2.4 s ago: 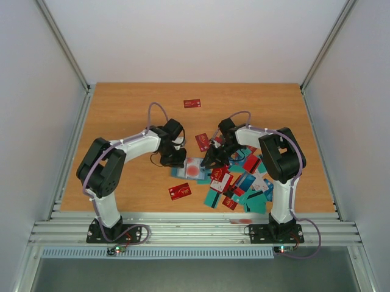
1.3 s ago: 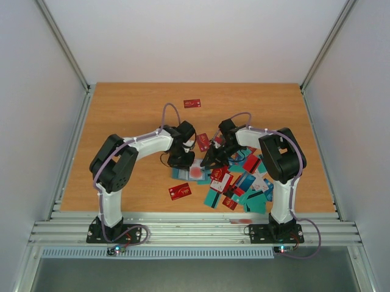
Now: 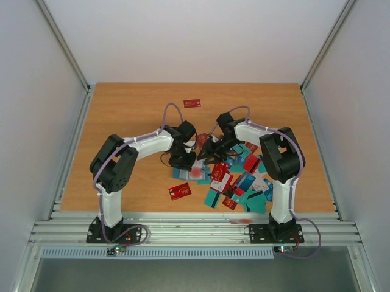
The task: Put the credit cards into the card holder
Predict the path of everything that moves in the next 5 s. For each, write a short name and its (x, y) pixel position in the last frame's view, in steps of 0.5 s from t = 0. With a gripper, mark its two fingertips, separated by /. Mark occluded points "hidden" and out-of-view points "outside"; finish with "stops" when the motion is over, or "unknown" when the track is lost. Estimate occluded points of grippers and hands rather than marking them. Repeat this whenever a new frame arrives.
robot's left gripper: (190, 170)/(190, 170) (191, 171)/(191, 171) (191, 171)/(191, 171) (191, 169)/(191, 169) (185, 161)/(185, 161) (187, 170)/(187, 170) stops
robot's right gripper: (197, 159)/(204, 164) (197, 161)/(204, 165) (196, 160)/(203, 165) (193, 161)/(199, 165) (186, 157)/(192, 161) (191, 159)/(198, 163) (192, 159)/(199, 163) (193, 161)/(200, 164) (193, 163)/(200, 167) (191, 164)/(198, 168) (190, 163)/(196, 168)

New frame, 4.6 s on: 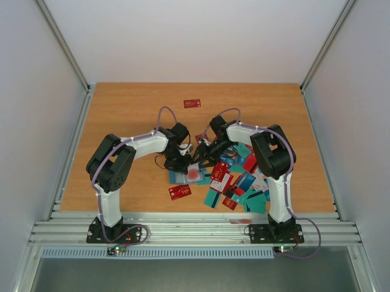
robot's left gripper: (187, 174)/(187, 174) (187, 170)/(187, 170) (181, 164)/(181, 164) (155, 169)/(156, 169) (157, 175)/(159, 175) (161, 175)/(162, 175) (165, 168)/(166, 167) (160, 160)/(163, 160) (168, 159)/(171, 159) (188, 168)/(191, 169) (211, 167)/(215, 167)
robot's right gripper: (191, 164)/(197, 167) (188, 164)/(195, 168) (184, 165)/(190, 169) (181, 164)/(187, 168) (178, 163)/(184, 167) (171, 163)/(178, 167) (170, 163)/(177, 168) (172, 158)/(179, 162) (186, 156)/(194, 161) (207, 156)/(216, 161) (227, 161)/(236, 168)

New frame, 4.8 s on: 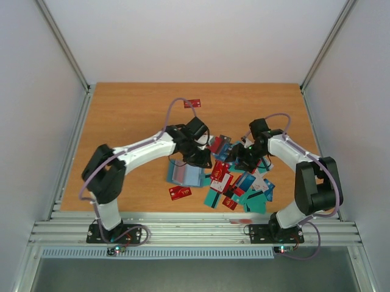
red VIP card: (219, 171) (219, 171) (220, 172) (221, 171) (220, 171) (220, 146) (221, 121) (222, 109) (221, 108) (221, 108) (210, 124)
robot's left gripper: (207, 166)/(211, 166) (212, 168)/(215, 169) (212, 172)/(213, 172) (215, 172)/(216, 173) (215, 172)/(216, 172) (203, 148)/(209, 147) (206, 124)/(211, 121) (210, 118)/(212, 116) (211, 116)/(212, 114) (211, 113)/(211, 113) (201, 130)/(201, 130)
robot's right gripper: (225, 161)/(235, 168) (224, 164)/(232, 171) (222, 162)/(229, 169) (220, 163)/(225, 168) (223, 168)/(223, 168) (223, 151)/(223, 151) (224, 116)/(224, 117) (224, 107)/(224, 107) (224, 106)/(224, 106) (223, 100)/(224, 109) (228, 127)/(235, 140)

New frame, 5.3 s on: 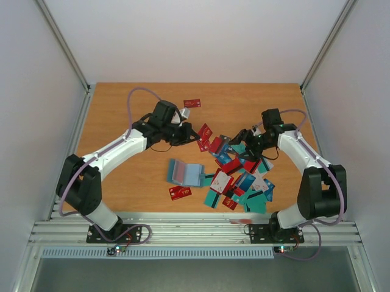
red VIP card: (204, 133) (212, 124) (220, 111) (221, 110) (216, 112) (207, 116) (204, 120) (197, 133) (184, 162) (178, 179) (180, 176)
robot's left gripper: (199, 137)/(199, 137) (208, 126)/(208, 126) (213, 116)/(213, 116) (212, 116)/(213, 114) (195, 119)/(196, 114) (196, 120)/(196, 116) (197, 121)/(197, 118) (194, 128)/(194, 128) (178, 168)/(178, 168) (176, 177)/(176, 177) (178, 173)/(178, 173)
robot's right gripper: (229, 143)/(239, 156) (225, 118)/(229, 130) (225, 107)/(225, 114) (221, 108)/(221, 108) (218, 110)/(218, 111) (206, 115)/(206, 115) (203, 118)/(203, 118) (201, 118)/(202, 124) (204, 146)/(209, 152) (202, 169)/(207, 172) (201, 175)/(206, 178)

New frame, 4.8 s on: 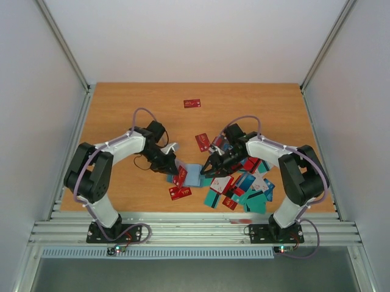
teal card holder with clear sleeves: (185, 174) (185, 174) (186, 175) (188, 175) (186, 173) (184, 171) (183, 169) (183, 167) stops
red VIP card: (180, 176) (179, 175) (180, 176) (182, 176) (181, 175) (180, 172) (179, 169) (179, 167) (179, 164) (181, 164) (184, 164)
robot's left gripper: (177, 174)/(177, 174) (177, 172)/(177, 172) (177, 174)/(177, 174) (180, 174)/(180, 174) (180, 173)/(180, 173) (174, 168)/(174, 168) (175, 166)/(175, 166) (177, 165)/(177, 165) (176, 162)/(176, 162) (179, 163)/(179, 163) (181, 163)/(181, 163)
robot's right gripper: (201, 174)/(206, 177) (201, 178)/(206, 181) (202, 180)/(207, 183) (203, 182)/(207, 184) (202, 180)/(206, 182) (199, 172)/(203, 173) stops

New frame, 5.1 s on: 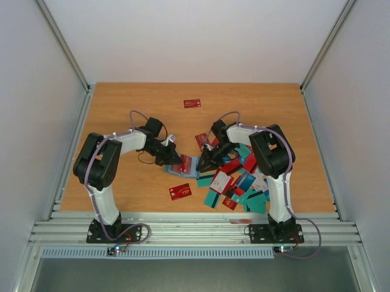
red VIP card: (185, 164) (188, 165) (189, 164) (189, 165) (188, 165) (185, 165) (182, 165) (182, 165) (182, 165) (181, 165) (176, 165)
robot's left gripper: (182, 163)/(182, 163) (184, 164)/(184, 164) (186, 163)/(186, 163) (186, 165)/(188, 164) (184, 167)/(191, 165) (178, 167)/(193, 163) (173, 163)/(193, 159) (172, 161)/(177, 161) (170, 169)/(170, 169) (172, 171)/(172, 171) (173, 171)/(173, 171)
robot's right gripper: (197, 171)/(201, 172) (197, 171)/(201, 172) (198, 171)/(201, 172) (198, 171)/(201, 172) (198, 170)/(201, 172) (197, 170)/(200, 171) (198, 167)/(202, 169) (190, 159)/(194, 162) (186, 165)/(191, 168) (183, 165)/(188, 168) (175, 162)/(180, 165)

